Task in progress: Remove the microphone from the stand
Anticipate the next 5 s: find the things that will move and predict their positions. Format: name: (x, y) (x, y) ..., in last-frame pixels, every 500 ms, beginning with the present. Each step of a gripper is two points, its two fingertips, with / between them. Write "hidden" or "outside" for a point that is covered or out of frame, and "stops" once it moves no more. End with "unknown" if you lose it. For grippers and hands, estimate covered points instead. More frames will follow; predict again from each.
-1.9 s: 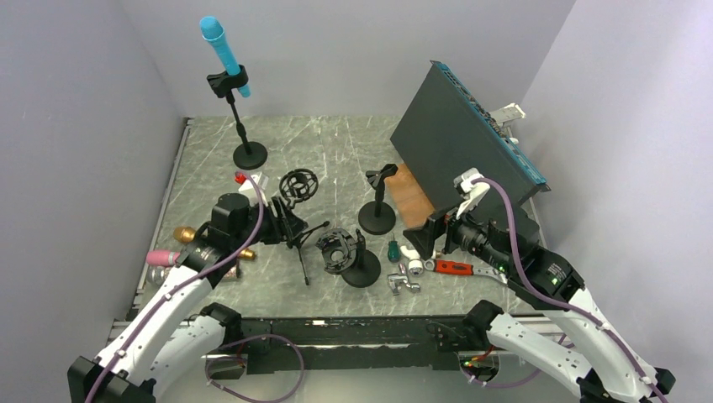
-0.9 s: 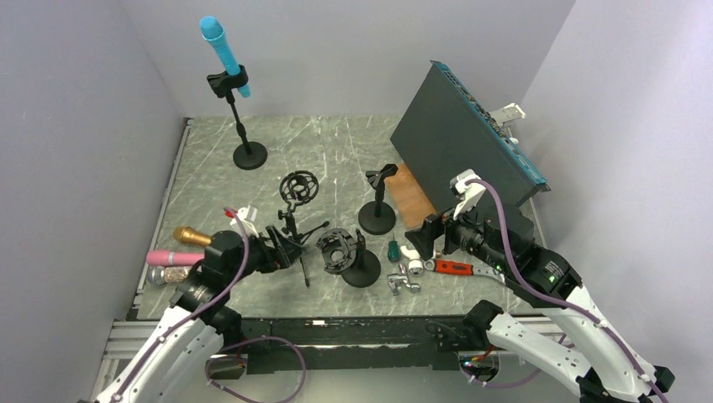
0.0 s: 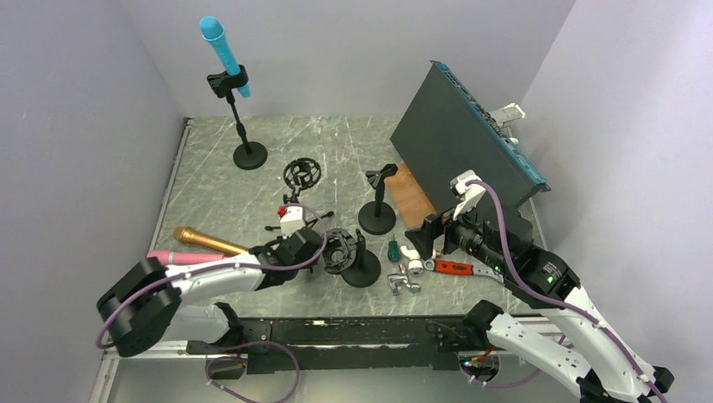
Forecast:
blue microphone: (225, 55) (225, 55) (225, 55) (225, 55) (225, 55) (223, 53) (220, 51) (232, 89) (260, 149) (280, 177) (292, 178)
black round-base microphone stand with clip: (239, 122) (239, 122) (239, 122) (239, 122) (239, 122) (240, 121) (241, 120) (257, 159) (281, 211) (295, 234) (297, 236)
black tripod stand with shock mount: (299, 201) (324, 176) stops
robot's left gripper: (305, 252)/(309, 251) (331, 220)/(334, 219) (308, 234)/(331, 232) (253, 204)/(279, 195) (203, 108)/(228, 96) (204, 48)/(230, 48) (224, 44)/(234, 45) (234, 80)/(245, 82) (274, 147)/(285, 153) (282, 172)/(303, 185) (270, 196)/(294, 210)
robot's right gripper: (406, 231)/(436, 213) (408, 232)/(437, 214) (407, 232)/(437, 214) (402, 230)/(432, 212) (381, 232)/(407, 216) (375, 225)/(403, 209) (372, 225)/(399, 210) (369, 225)/(396, 210) (374, 222)/(400, 206) (372, 222)/(397, 207) (346, 211)/(371, 195)

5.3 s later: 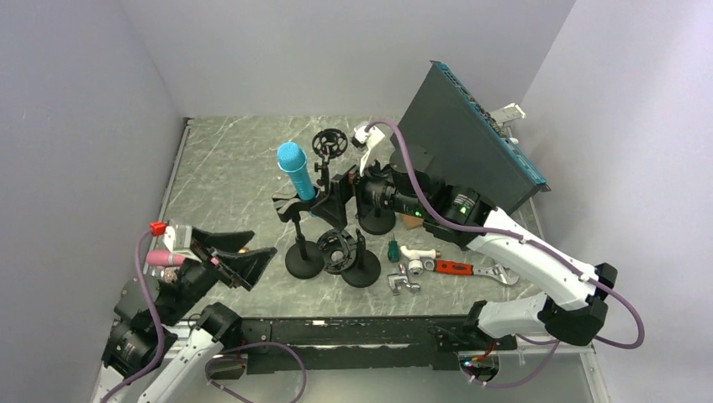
blue microphone: (300, 178) (294, 179) (296, 177) (298, 174) (298, 175) (297, 176) (297, 177) (298, 177) (299, 176) (296, 165) (326, 125)
robot's left gripper: (254, 231)/(275, 246) (264, 252)/(282, 258) (257, 250)/(276, 255) (247, 231)/(274, 238) (255, 195)/(286, 222) (282, 194)/(304, 225) (280, 196)/(292, 213) (284, 195)/(295, 212) (282, 198)/(299, 225) (287, 204)/(292, 214) (287, 202)/(295, 215)
robot's right gripper: (313, 207)/(339, 184) (290, 191)/(317, 165) (283, 185)/(302, 165) (286, 181)/(295, 170) (285, 184)/(294, 173) (284, 185)/(293, 173) (284, 186)/(293, 175) (287, 183)/(296, 171) (287, 183)/(296, 171) (286, 177)/(296, 166) (289, 120)/(301, 106)

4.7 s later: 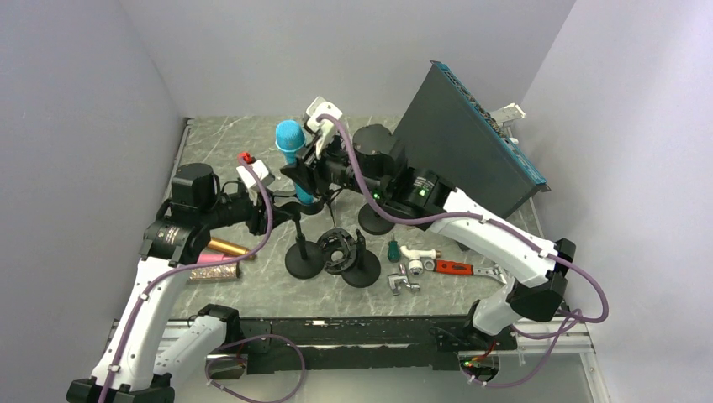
blue microphone: (295, 159) (343, 107) (389, 157) (415, 173) (420, 181) (417, 188) (420, 193) (412, 203) (401, 214) (402, 219) (400, 214)
robot's left gripper: (286, 203)/(293, 214) (287, 199)/(297, 214) (271, 190)/(294, 213) (277, 165)/(297, 180) (295, 181)/(306, 191) (305, 206)/(314, 213) (292, 193)/(311, 203) (300, 185)/(315, 203) (387, 222)/(403, 252) (400, 225)/(412, 243) (400, 228)/(407, 240)
robot's right gripper: (283, 167)/(292, 155) (325, 113)/(338, 99) (377, 160)/(389, 149) (397, 175)/(408, 164) (401, 182)/(412, 171) (398, 188)/(409, 178) (402, 193)/(413, 184) (396, 202)/(407, 193) (383, 216)/(392, 206) (385, 222)/(393, 214) (387, 222)/(411, 200)

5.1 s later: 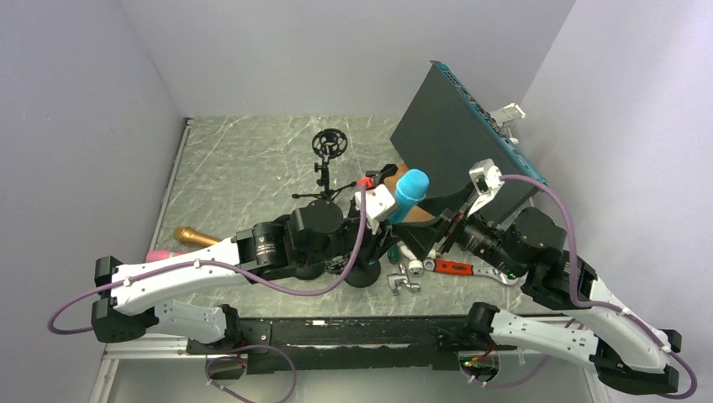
blue microphone: (400, 213) (287, 163) (212, 163) (206, 188) (212, 213) (212, 223) stops
pink microphone: (191, 258) (191, 258) (191, 258) (191, 258) (191, 258) (191, 258) (190, 259) (189, 267) (189, 273) stops
glittery microphone: (193, 273) (193, 273) (193, 273) (193, 273) (193, 273) (193, 273) (193, 274) (192, 284) stops
robot's left gripper: (394, 223)/(402, 234) (311, 177)/(323, 179) (222, 171)/(232, 162) (211, 200)/(215, 189) (226, 223)/(229, 212) (227, 233)/(229, 223) (227, 241)/(230, 230) (221, 248)/(228, 226) (214, 236)/(223, 212) (202, 219)/(214, 188) (199, 170)/(225, 148)
robot's right gripper: (390, 223)/(415, 201) (399, 221)/(425, 199) (396, 219)/(423, 196) (391, 216)/(421, 193) (390, 214)/(421, 191) (388, 213)/(419, 190) (389, 213)/(420, 190) (392, 213)/(423, 190) (393, 213)/(424, 190) (392, 212)/(423, 190) (421, 181)/(461, 170)

